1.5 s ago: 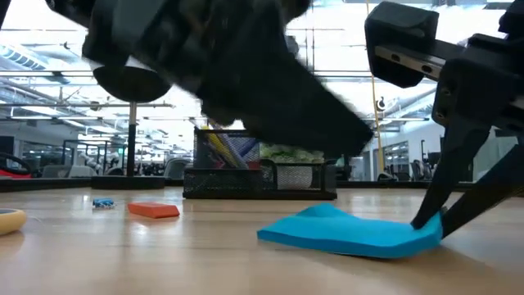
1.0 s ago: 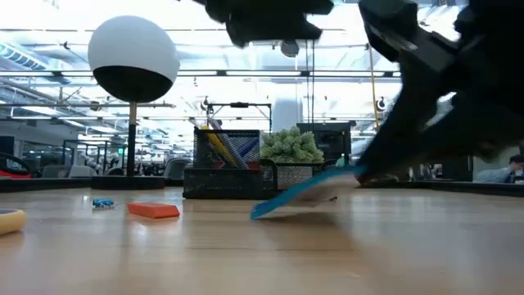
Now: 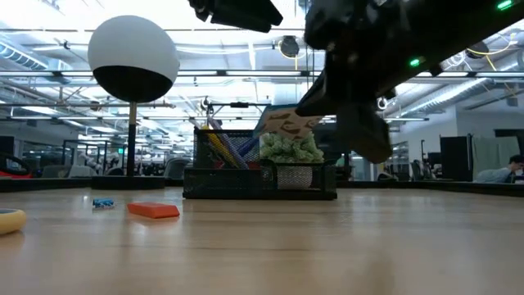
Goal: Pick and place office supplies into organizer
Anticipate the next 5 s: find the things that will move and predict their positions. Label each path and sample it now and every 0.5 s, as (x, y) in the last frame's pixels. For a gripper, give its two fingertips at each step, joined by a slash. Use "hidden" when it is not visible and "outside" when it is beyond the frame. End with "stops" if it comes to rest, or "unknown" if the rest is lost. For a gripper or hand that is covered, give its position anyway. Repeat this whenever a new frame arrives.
blue sticky note pad: (288, 122) (289, 139) (290, 156) (291, 173) (292, 177) (292, 188) stops
robot's left gripper: (271, 27)/(281, 20) (270, 27)/(279, 20) (270, 26)/(280, 20) (270, 26)/(280, 20) (270, 26)/(279, 20) (271, 28)/(280, 23) (271, 29)/(280, 23) (234, 22)/(239, 13) (213, 34)/(214, 30) (202, 20)/(199, 10) outside
robot's right gripper: (298, 119)/(298, 119) (302, 137)/(302, 137) (303, 151)/(303, 151) (299, 166)/(299, 166) (296, 178)/(297, 171) (299, 175)/(300, 158) (301, 150)/(303, 134) (307, 127)/(306, 113) (356, 117)/(353, 107) (387, 58)/(384, 59) (386, 19)/(382, 30)

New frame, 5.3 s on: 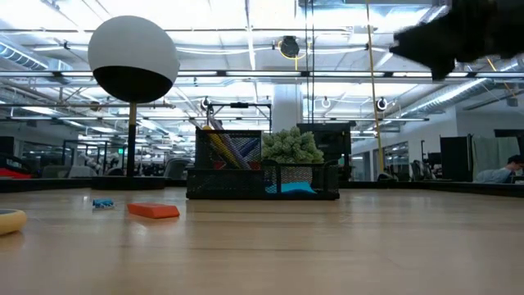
robot's right gripper: (392, 44)/(388, 55) (393, 63)/(391, 73) (395, 30)/(392, 43) outside outside (313, 2)/(315, 13) (313, 6)/(315, 16) (317, 47)/(318, 55) (341, 62)/(341, 71) (347, 88)/(347, 96) (348, 64)/(345, 77)

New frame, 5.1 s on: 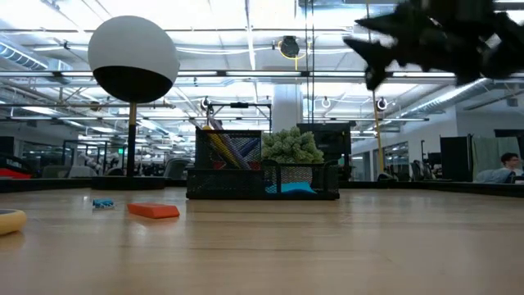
robot's left gripper: outside outside outside outside outside outside (83, 20)/outside (70, 124)/outside (78, 176)/outside (57, 219)/outside (51, 239)/outside
robot's right gripper: (349, 32)/(341, 48) (305, 14)/(310, 23) (308, 21)/(316, 24) (328, 12)/(339, 11) stops

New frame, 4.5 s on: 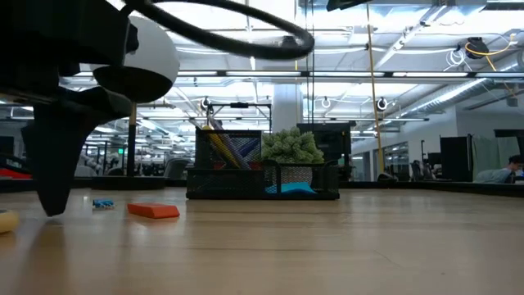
yellow-handled scissors: (4, 221) (5, 222) (5, 223) (6, 197) (8, 131) (34, 57) (118, 13) (184, 9) (209, 22) (218, 40) (235, 51)
robot's left gripper: (57, 219)/outside (51, 239)/outside (8, 253)/(1, 255) (2, 250)/(2, 251) (27, 160)/(27, 160) (94, 49)/(93, 49) outside outside outside outside (238, 17)/(238, 17)

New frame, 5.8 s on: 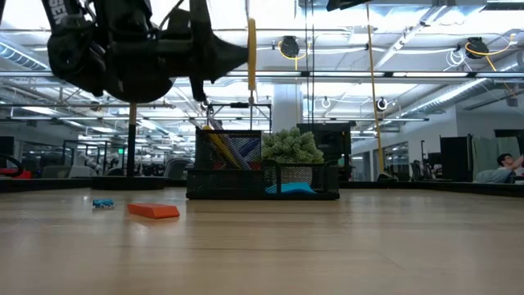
yellow-handled scissors: (251, 84) (252, 90) (252, 97) (252, 104) (253, 99) (254, 117) (261, 118) stops
robot's left gripper: (253, 53)/(253, 53) (254, 71)/(255, 70) (254, 74)/(256, 67) (252, 79)/(257, 62) (252, 72)/(257, 50) (247, 99)/(257, 77) (237, 103)/(249, 86) (230, 66)/(237, 42) (273, 48)/(279, 19) (292, 49)/(303, 29) (264, 38)/(274, 21)

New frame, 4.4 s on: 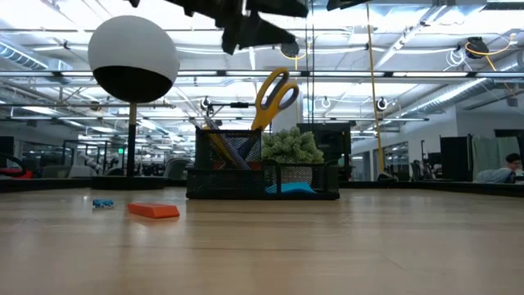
yellow-handled scissors: (264, 118) (264, 118) (264, 118) (264, 118) (264, 118) (261, 117) (260, 117) (231, 131) stops
robot's left gripper: (294, 39)/(306, 17) (275, 45)/(284, 27) (210, 37)/(221, 29) (164, 44)/(171, 31) (159, 41)/(165, 27) (160, 38)/(166, 24) (162, 38)/(168, 24) (162, 38)/(168, 24) (163, 37)/(169, 22) (163, 36)/(168, 21) (165, 32)/(169, 16)
robot's right gripper: (328, 13)/(339, 12) (328, 13)/(339, 12) (328, 12)/(339, 13) (292, 43)/(298, 51) (298, 56)/(296, 69) (282, 76)/(278, 88) (277, 66)/(274, 78) (275, 61)/(272, 73) (278, 59)/(277, 71) (311, 17)/(313, 29) (330, 32)/(338, 37)

